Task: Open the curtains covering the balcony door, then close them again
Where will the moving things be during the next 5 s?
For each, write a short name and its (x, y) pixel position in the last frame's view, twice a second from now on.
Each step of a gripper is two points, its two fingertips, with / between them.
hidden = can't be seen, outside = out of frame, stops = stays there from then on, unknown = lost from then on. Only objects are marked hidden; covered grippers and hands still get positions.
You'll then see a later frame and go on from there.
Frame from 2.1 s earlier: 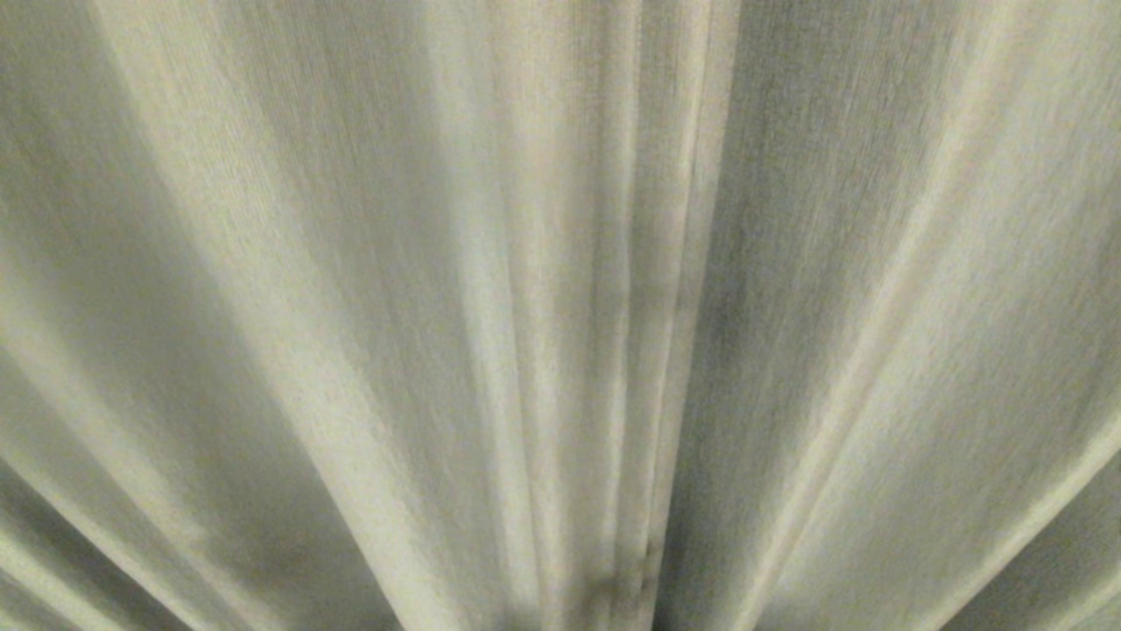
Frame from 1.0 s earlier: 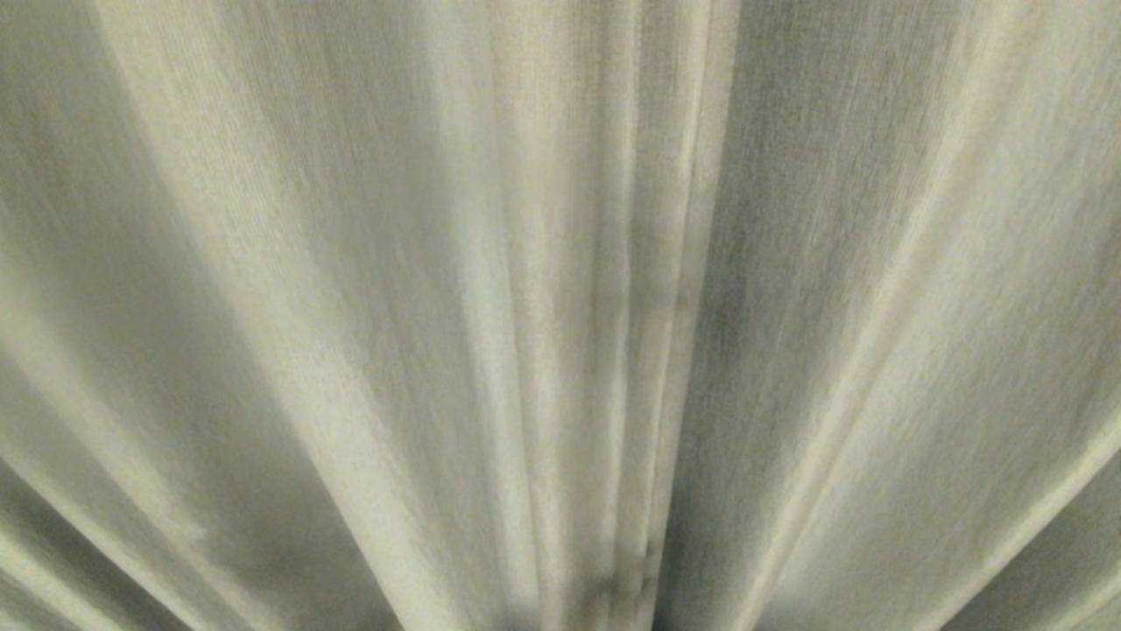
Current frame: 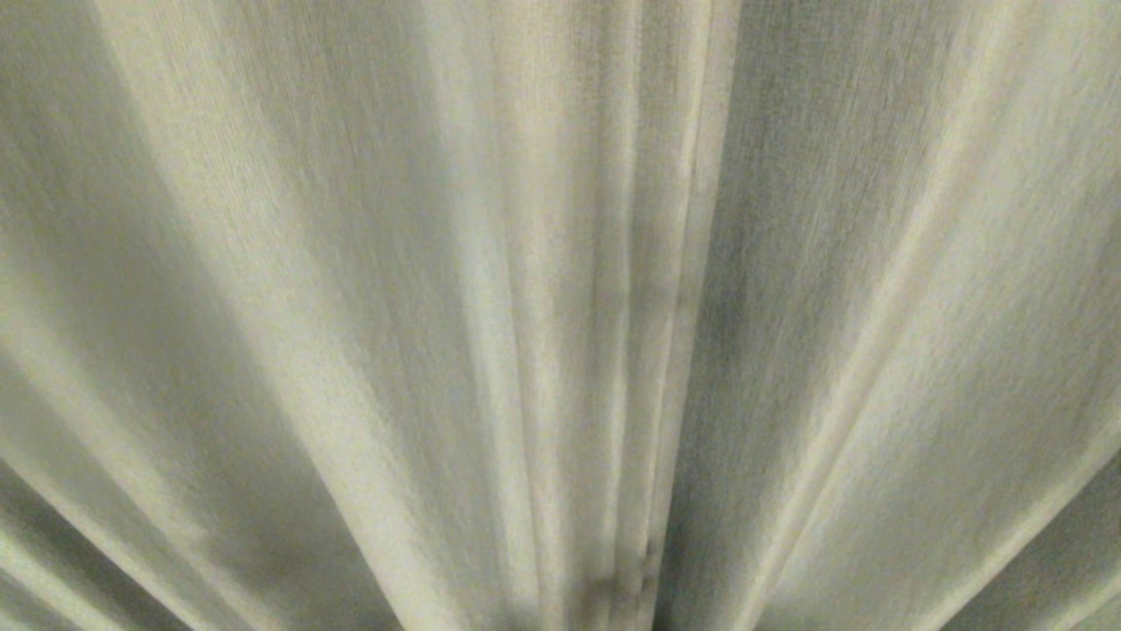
right gripper: outside outside outside outside (1089, 254)/(1093, 265) (1067, 217)/(1061, 229) (1071, 198)/(1061, 211) (1091, 190)/(1081, 202) (1105, 188)/(1096, 199) outside outside

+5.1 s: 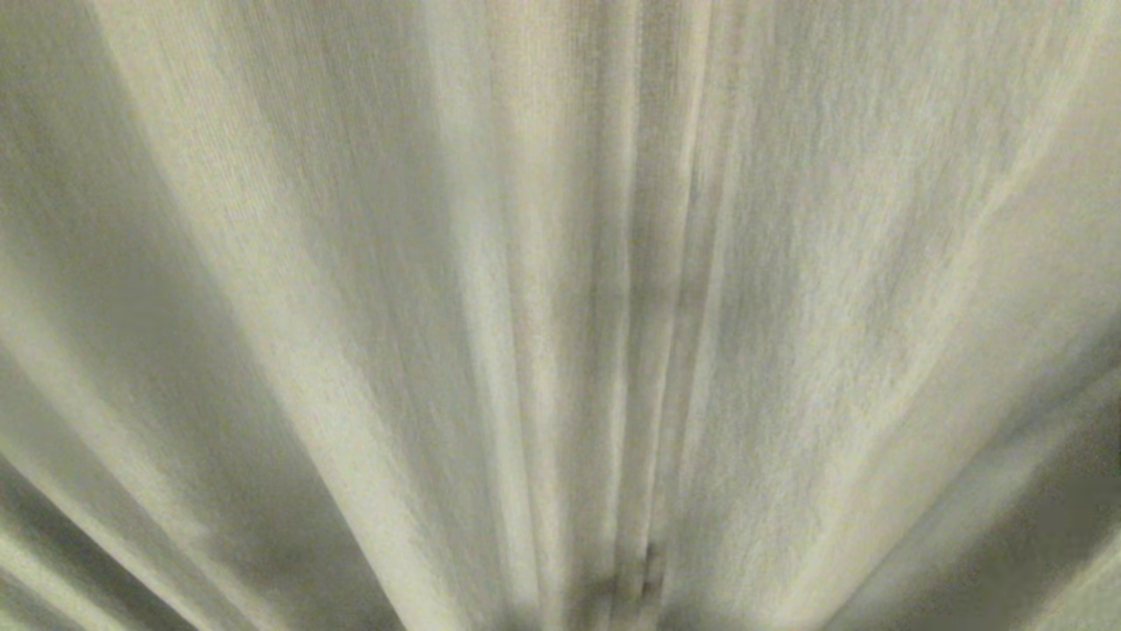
beige blackout curtain: (336, 310) (339, 310) (343, 310) (345, 310) (329, 312) (266, 324) (181, 353) (128, 401) (111, 447) (101, 480) (91, 514)
beige blackout curtain: (902, 323) (903, 323) (906, 324) (912, 325) (929, 331) (952, 341) (966, 353) (987, 378) (1012, 426) (1023, 478) (1033, 529)

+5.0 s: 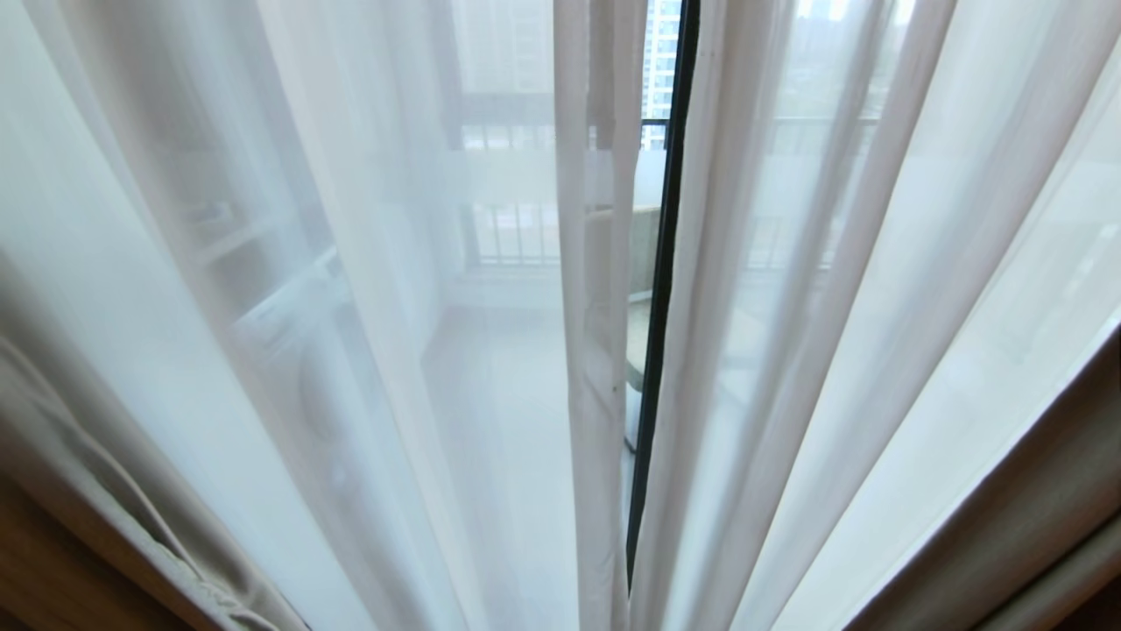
beige blackout curtain: (91, 514) (80, 532) (70, 547) (61, 562) (49, 577) (42, 585) (44, 582) (47, 579) (49, 575) (61, 568) (49, 583)
beige blackout curtain: (1033, 529) (1050, 563) (1084, 599) hidden hidden hidden hidden hidden hidden hidden hidden

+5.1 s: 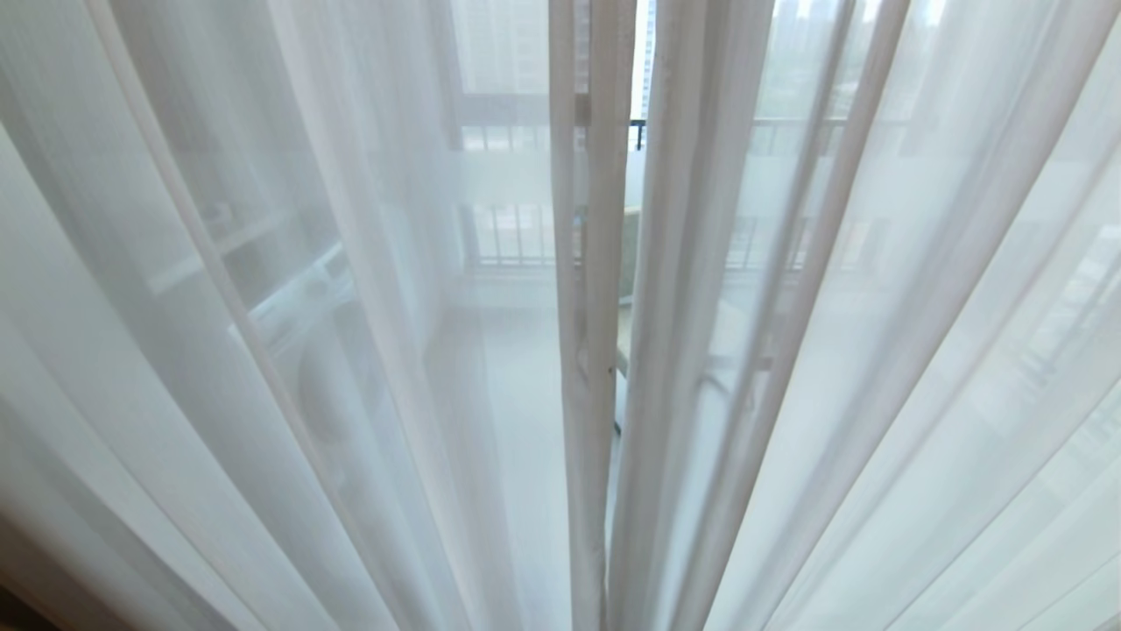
left gripper: outside outside outside outside outside outside outside outside outside (105, 345)/(100, 326) (245, 239)/(242, 222)

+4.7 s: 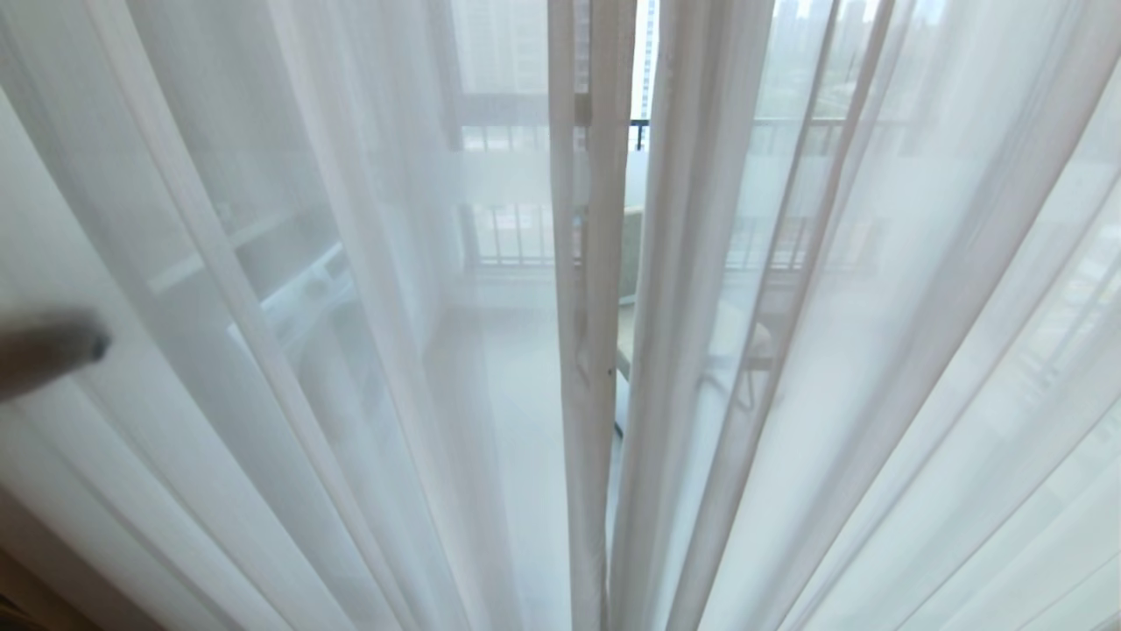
white sheer curtain: (312, 307) (312, 307) (312, 307) (312, 307) (312, 307) (312, 307) (312, 307) (310, 308) (306, 309) (302, 310) (289, 315)
left gripper: (105, 345)/(100, 326) (315, 186)/(313, 170) (405, 180)/(402, 165) (486, 184)/(481, 171) (558, 174)/(552, 162) (605, 123)/(599, 113) (653, 73)/(647, 64) (658, 46)/(652, 38) (635, 35)/(628, 27) (611, 25)/(604, 18) (560, 10)/(553, 4)

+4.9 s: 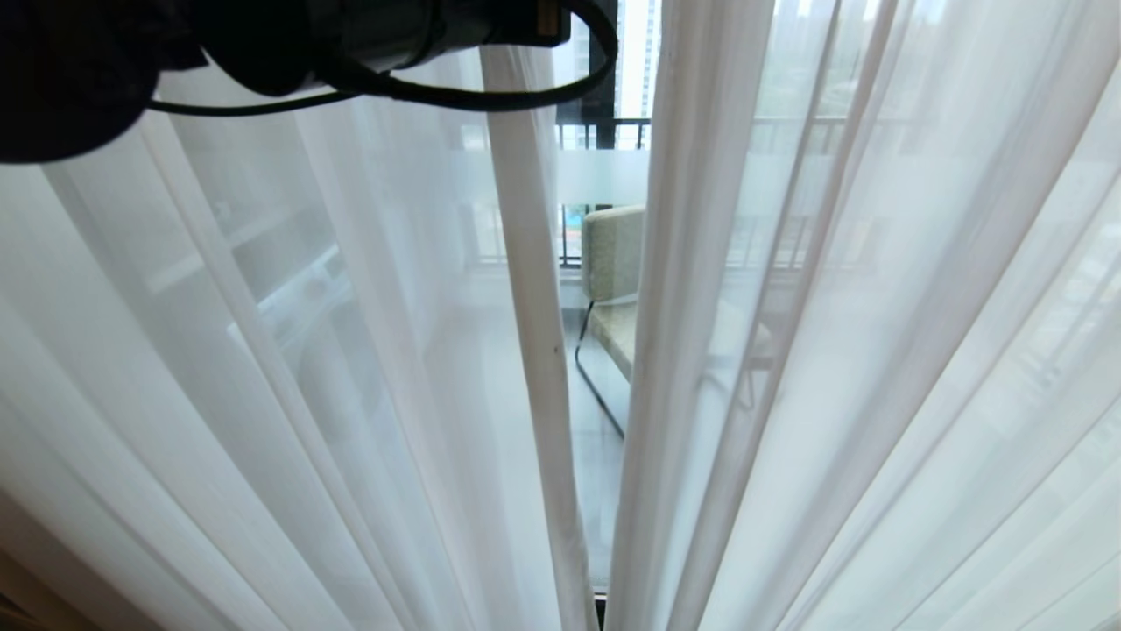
beige blackout curtain: (49, 582) (49, 582) (49, 582) (49, 582) (49, 582) (45, 586) (38, 593) stops
white sheer curtain: (291, 314) (274, 320) (254, 327) (234, 333) (214, 340) (193, 344) (180, 345) stops
white sheer curtain: (878, 321) (878, 321) (878, 321) (878, 321) (878, 321) (878, 321) (878, 321) (878, 321) (878, 321) (880, 321) (911, 330)
left gripper: (569, 9)/(562, 4) (499, 15)/(492, 7) (424, 17)/(417, 9) (348, 19)/(341, 10) (273, 21)/(266, 12) (209, 29)/(202, 19) (166, 42)/(159, 31) (160, 53)/(153, 43) (158, 56)/(151, 46) (148, 60)/(141, 49) (137, 63)/(130, 53)

